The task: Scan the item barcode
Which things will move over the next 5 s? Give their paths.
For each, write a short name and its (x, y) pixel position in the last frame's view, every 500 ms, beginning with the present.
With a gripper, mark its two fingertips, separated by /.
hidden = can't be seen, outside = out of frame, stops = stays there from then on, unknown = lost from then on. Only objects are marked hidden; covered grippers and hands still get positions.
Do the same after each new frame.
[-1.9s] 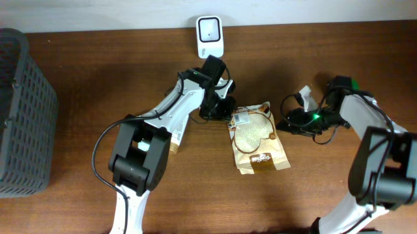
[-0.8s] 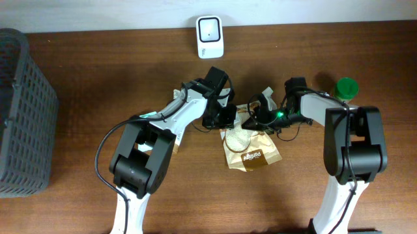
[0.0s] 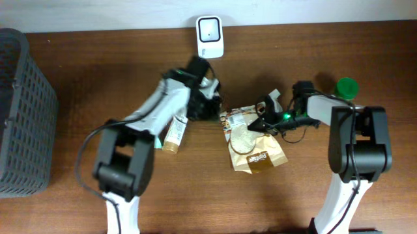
beige food pouch with brown label: (253, 138) (264, 116) (267, 98) (248, 81) (245, 83) (242, 84) (238, 86) (238, 102) stops
robot's left gripper: (216, 117)/(216, 117) (153, 90)/(164, 86) (139, 93)/(167, 85) (103, 94)/(135, 87) (101, 94)/(134, 87) (101, 94)/(134, 87) (101, 94)/(134, 87) (101, 94)/(134, 87) (95, 95)/(129, 93) (103, 92)/(136, 92) (173, 80)/(197, 81)
robot's right gripper: (249, 132)/(249, 132) (261, 106)/(261, 106) (265, 84)/(265, 84) (240, 68)/(240, 68) (224, 22)/(224, 22) (225, 33)/(225, 33) (237, 59)/(238, 59) (242, 72)/(242, 72) (264, 86)/(274, 89) (261, 102)/(272, 106) (259, 101)/(271, 106)

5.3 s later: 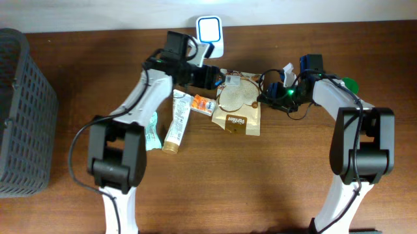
beige food pouch with brown label: (238, 102) (238, 102) (235, 104) (231, 105) (228, 107) (238, 112) (249, 119) (258, 124) stops
small orange tissue pack: (203, 105) (203, 105) (201, 103) (198, 102) (193, 96) (192, 95) (192, 95) (192, 95) hidden hidden (192, 95)
robot's left gripper: (206, 75)/(223, 79) (223, 87)/(236, 90) (226, 91)/(226, 91) (226, 92)/(226, 92) (224, 91)/(224, 91) (186, 62)/(186, 62) (153, 63)/(153, 63) (182, 68)/(182, 68) (243, 89)/(243, 89) (254, 102)/(254, 102) (254, 106)/(254, 106)
robot's right gripper: (258, 101)/(269, 106) (249, 101)/(260, 106) (242, 103)/(252, 108) (226, 102)/(232, 107) (224, 107)/(224, 107) (237, 108)/(237, 108) (244, 129)/(244, 129) (260, 129)/(264, 130) (258, 129)/(262, 130) (258, 129)/(262, 130) (253, 125)/(263, 129)

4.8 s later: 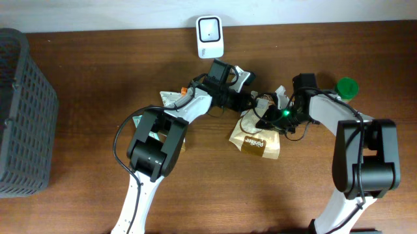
beige food pouch with brown label: (259, 125) (259, 127) (261, 124) (267, 121) (268, 103) (251, 77) (238, 52) (238, 41) (237, 39) (237, 39) (252, 43)
robot's left gripper: (255, 105)/(255, 105) (254, 106)/(254, 106) (252, 105)/(252, 105) (225, 90)/(226, 90) (125, 53)/(149, 45) (116, 53)/(140, 45) stops
robot's right gripper: (257, 128)/(262, 130) (267, 112)/(276, 118) (259, 107)/(261, 109) (262, 110)/(262, 111) (267, 77)/(267, 77) (240, 55)/(240, 55) (222, 22)/(223, 22) (220, 22)/(220, 22) (217, 29)/(217, 29) (216, 29)/(216, 28) (228, 17)/(228, 17)

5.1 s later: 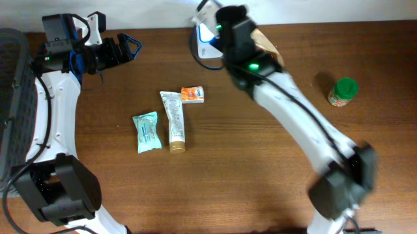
beige food pouch with brown label: (254, 44) (298, 102) (329, 123) (345, 133) (340, 140) stops
small orange tissue pack: (192, 95) (192, 95) (192, 95) (192, 95) (192, 95) (192, 95) (192, 95) (191, 94) (188, 92) (203, 100) (207, 103)
robot's left gripper: (116, 54)/(140, 45) (116, 54)/(141, 45) (116, 54)/(140, 45) (116, 54)/(141, 45) (116, 54)/(141, 45) (115, 48)/(139, 40) (73, 42)/(104, 34) (71, 44)/(102, 35) stops
robot's right gripper: (234, 16)/(234, 15) (288, 80)/(288, 80) (352, 106)/(352, 106) (359, 105)/(366, 115) (328, 90)/(352, 107) (224, 75)/(244, 80) (193, 95)/(200, 100) (191, 98)/(195, 103) (193, 99)/(193, 99) (219, 105)/(223, 105) (209, 107)/(216, 109)

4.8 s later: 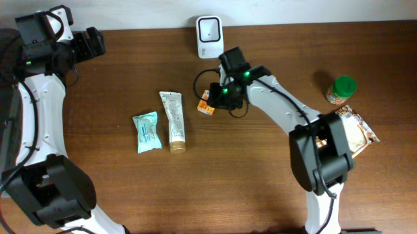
small orange tissue pack: (207, 103) (207, 103) (212, 110) hidden hidden hidden (200, 98) (197, 124) (205, 124) stops
robot's right gripper: (209, 103)/(216, 104) (211, 109)/(215, 110) (222, 115)/(222, 115) (216, 108)/(227, 104) (206, 114)/(217, 107) (216, 113)/(216, 113) (201, 101)/(202, 101) (199, 128)/(201, 128) (228, 112)/(239, 113) (209, 121)/(220, 122) (208, 128)/(217, 129)

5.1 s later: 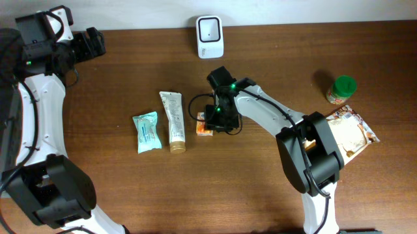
small orange tissue pack: (205, 124) (205, 125) (196, 93) (200, 89) (204, 86) hidden hidden hidden hidden hidden (282, 77)
robot's right gripper: (207, 128)/(216, 129) (210, 130)/(210, 130) (199, 102)/(199, 102) (206, 95)/(206, 95) (212, 103)/(212, 103) (239, 30)/(239, 30) (221, 15)/(221, 15) (220, 24)/(220, 24) (220, 25)/(220, 25) (234, 35)/(234, 34) (304, 82)/(305, 82)

